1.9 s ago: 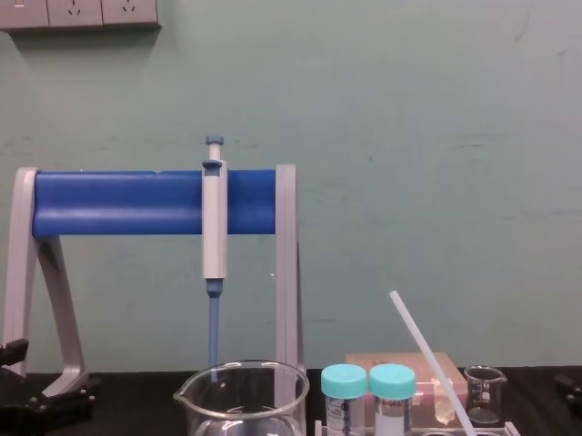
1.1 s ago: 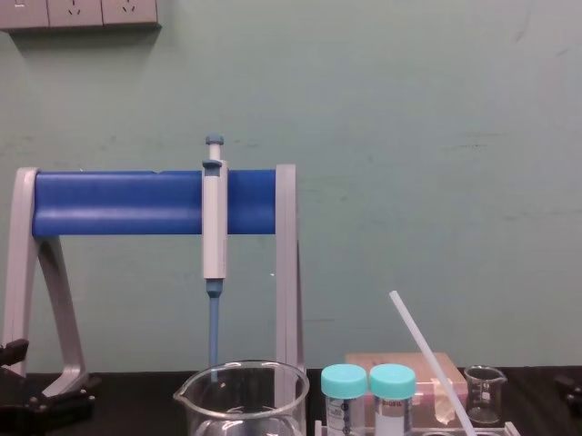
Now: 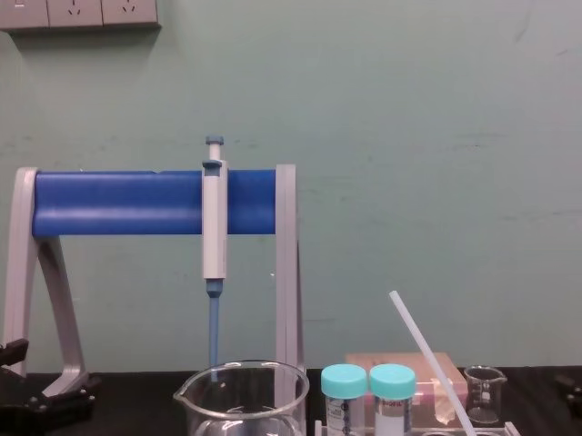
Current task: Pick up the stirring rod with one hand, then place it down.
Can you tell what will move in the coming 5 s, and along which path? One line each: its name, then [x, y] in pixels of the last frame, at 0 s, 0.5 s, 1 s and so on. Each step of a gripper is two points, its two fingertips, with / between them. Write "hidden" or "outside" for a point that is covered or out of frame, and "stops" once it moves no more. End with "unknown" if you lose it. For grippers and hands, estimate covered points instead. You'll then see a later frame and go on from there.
right black gripper: [559, 384]/[580, 358] [558, 381]/[580, 355] [497, 300]/[560, 274] [418, 264]/[477, 245] [368, 287]/[423, 263] [370, 315]/[426, 291] [380, 332]/[436, 307] [381, 341]/[437, 315] [381, 339]/[437, 314] [382, 338]/[436, 314] [390, 334]/[426, 316]

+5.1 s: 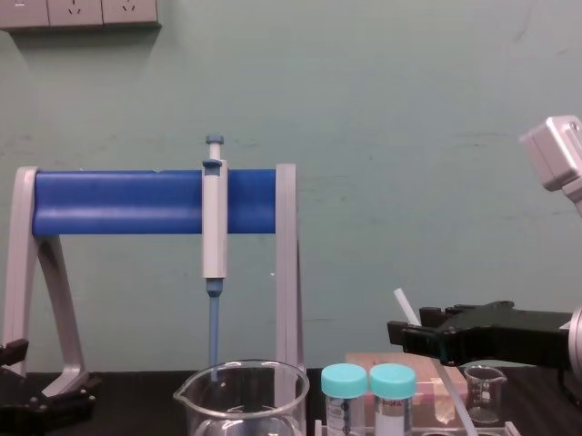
white stirring rod: [458, 403] [468, 403] [469, 376] [470, 349] [469, 289] [490, 212] [500, 207] [498, 212] [495, 215] [491, 217] [487, 216]
right black gripper: [392, 332]/[424, 317] [409, 327]/[417, 323] [417, 295]/[425, 291] [424, 263]/[433, 259] [430, 201]/[439, 198] [457, 125]/[466, 122] [466, 120]/[475, 117] [463, 124]/[473, 122] [460, 128]/[469, 125] [457, 130]/[466, 128] [454, 130]/[463, 128]

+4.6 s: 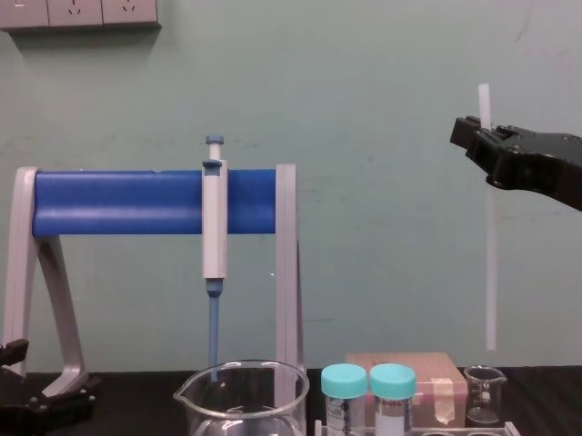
white stirring rod: [490, 217] [487, 216] [484, 216] [485, 225] [487, 265] [486, 300] [480, 319] [474, 342] [474, 364] [476, 378] [477, 389]
right black gripper: [457, 131]/[466, 128] [453, 130]/[462, 128] [450, 130]/[459, 128] [450, 139]/[459, 136] [448, 178]/[457, 176] [446, 211]/[455, 208] [441, 230]/[450, 227] [434, 253]/[443, 250] [433, 275]/[442, 272] [435, 289]/[444, 287] [436, 300]/[446, 297]

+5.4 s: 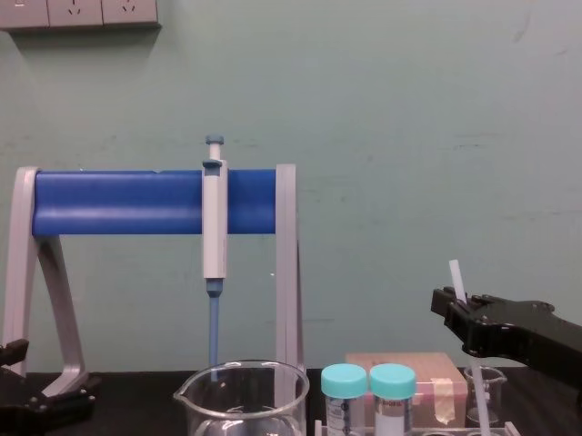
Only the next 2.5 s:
white stirring rod: [477, 391] [462, 389] [461, 394] [459, 398] stops
right black gripper: [436, 302]/[446, 299] [417, 301]/[456, 293] [445, 302]/[496, 295] [472, 304]/[535, 297] [494, 306]/[568, 299] [497, 309]/[571, 302]

